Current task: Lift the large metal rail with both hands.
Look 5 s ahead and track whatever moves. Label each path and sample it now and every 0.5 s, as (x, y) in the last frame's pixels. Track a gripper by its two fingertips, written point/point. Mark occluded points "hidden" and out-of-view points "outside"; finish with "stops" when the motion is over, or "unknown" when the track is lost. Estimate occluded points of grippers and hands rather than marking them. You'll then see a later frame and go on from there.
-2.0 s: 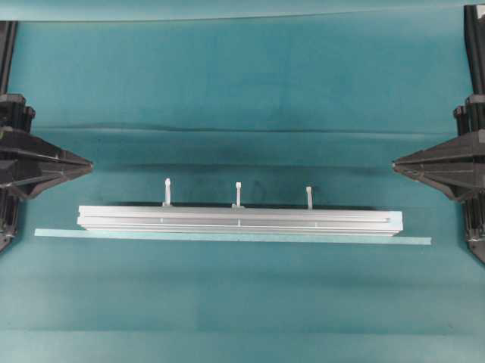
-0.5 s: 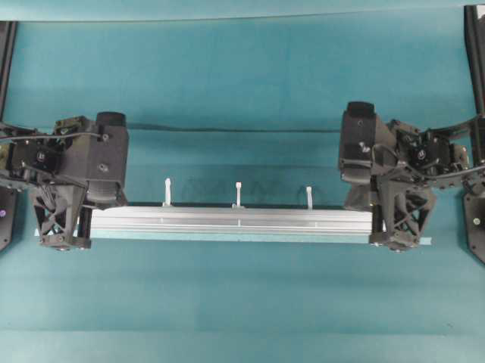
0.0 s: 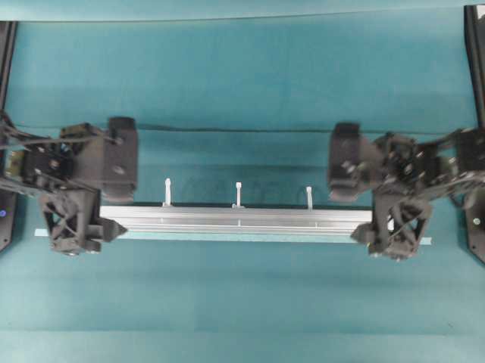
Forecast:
long aluminium rail: (240, 221) (240, 221) (240, 221) (240, 221) (240, 221) (240, 221) (240, 221) (240, 219) (241, 208) (247, 196) (250, 179)
left gripper: (127, 230)/(127, 191) (135, 237)/(135, 191) (144, 241)/(144, 194) (151, 242)/(151, 194) (155, 243)/(155, 197) (155, 231)/(155, 207) (155, 231)/(155, 207) (153, 229)/(153, 205) (145, 218)/(146, 193) (140, 206)/(140, 178) (133, 190)/(135, 160)
right gripper: (350, 236)/(351, 195) (341, 241)/(343, 195) (335, 244)/(337, 197) (331, 246)/(332, 199) (326, 247)/(327, 200) (325, 234)/(326, 210) (325, 234)/(326, 210) (327, 232)/(328, 208) (337, 223)/(338, 197) (354, 213)/(354, 184) (371, 199)/(372, 168)

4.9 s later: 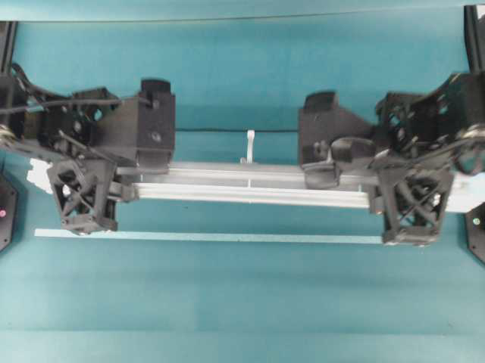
long aluminium rail: (252, 184) (246, 163) (248, 155) (249, 155) (246, 170) (242, 185) (239, 199) (242, 207) (241, 215) (240, 217) (239, 222)
left gripper: (137, 194)/(139, 165) (119, 173)/(120, 141) (118, 166)/(119, 133) (119, 165)/(121, 132) (128, 180)/(129, 149) (137, 194)/(137, 166) (146, 208)/(146, 183) (153, 216)/(153, 192) (157, 223)/(157, 200) (157, 225)/(157, 203) (156, 232)/(156, 209)
right gripper: (368, 203)/(369, 172) (381, 185)/(383, 152) (389, 180)/(390, 144) (388, 179)/(390, 144) (370, 191)/(371, 159) (351, 202)/(352, 174) (333, 213)/(333, 188) (327, 220)/(328, 196) (323, 228)/(324, 205) (322, 231)/(323, 208) (322, 234)/(323, 211)

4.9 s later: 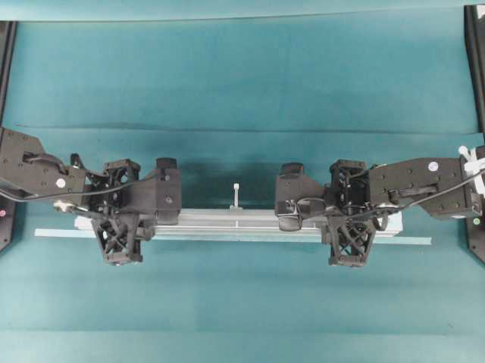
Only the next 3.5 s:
left gripper: (155, 232)/(155, 209) (157, 230)/(157, 208) (156, 230)/(156, 207) (157, 230)/(157, 207) (153, 235)/(153, 200) (151, 238)/(151, 192) (146, 230)/(146, 183) (133, 210)/(133, 165)
right gripper: (321, 234)/(322, 211) (324, 233)/(325, 210) (323, 232)/(324, 210) (323, 232)/(324, 209) (322, 238)/(324, 203) (323, 242)/(326, 197) (328, 238)/(330, 191) (334, 226)/(337, 179)

